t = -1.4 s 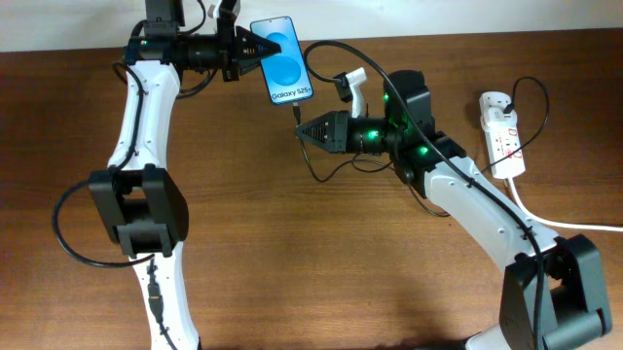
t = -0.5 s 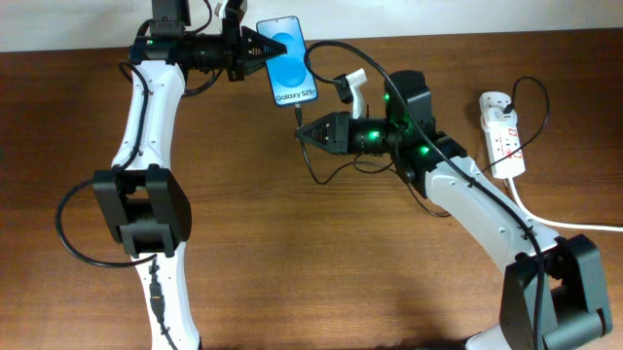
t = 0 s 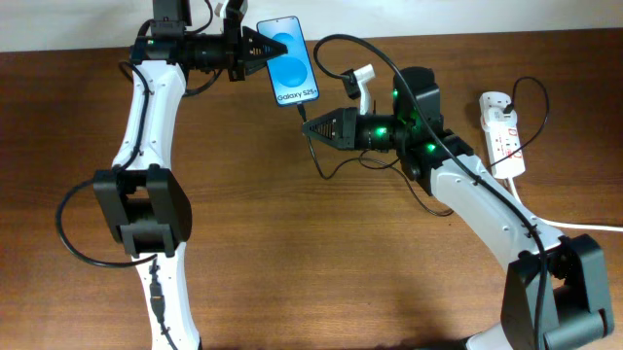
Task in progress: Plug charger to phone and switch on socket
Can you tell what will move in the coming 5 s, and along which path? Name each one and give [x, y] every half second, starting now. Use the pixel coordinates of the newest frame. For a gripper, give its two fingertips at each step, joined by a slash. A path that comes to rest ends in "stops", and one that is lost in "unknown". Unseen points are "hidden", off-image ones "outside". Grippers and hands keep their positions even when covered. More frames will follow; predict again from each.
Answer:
blue-screen Galaxy smartphone: [288, 61] [285, 77] [282, 92] [278, 112] [274, 153] [271, 162] stops
black charger cable: [408, 179] [410, 185] [413, 192] [414, 198] [411, 202] stops
robot's left gripper: [286, 50]/[286, 49] [291, 54]/[292, 53] [292, 55]/[292, 54] [269, 110]/[270, 109] [270, 150]/[271, 150] [260, 157]/[273, 153] [243, 155]/[261, 153] [198, 74]/[221, 73] [167, 80]/[227, 80] stops
robot's right gripper: [305, 126]/[305, 126] [305, 129]/[306, 129] [308, 127]/[314, 129] [337, 140]/[362, 152] [352, 153]/[385, 168] [352, 154]/[385, 168] [352, 156]/[385, 169] [384, 155]/[421, 158] [556, 142]/[594, 177] [593, 108]/outside [523, 125]/[558, 145]

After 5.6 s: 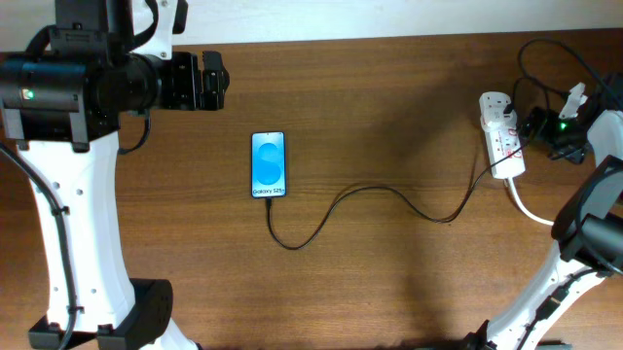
robot's right gripper: [518, 129]/[555, 146] [512, 128]/[549, 145] [509, 133]/[547, 151] [611, 105]/outside [485, 173]/[542, 177] [477, 189]/[539, 186] [481, 181]/[549, 173] [475, 181]/[545, 168] [461, 196]/[526, 184] [448, 201]/[507, 190] [432, 213]/[483, 204]

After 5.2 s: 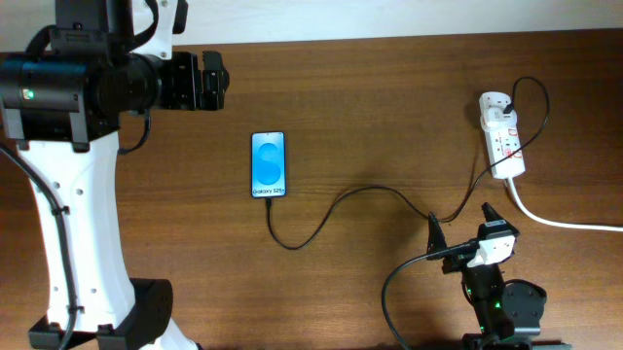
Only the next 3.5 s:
robot's left gripper: [167, 80]/[227, 80] [167, 80]/[227, 80] [148, 103]/[214, 105] [152, 126]/[215, 130] [189, 204]/[239, 213] [186, 219]/[237, 228] stops

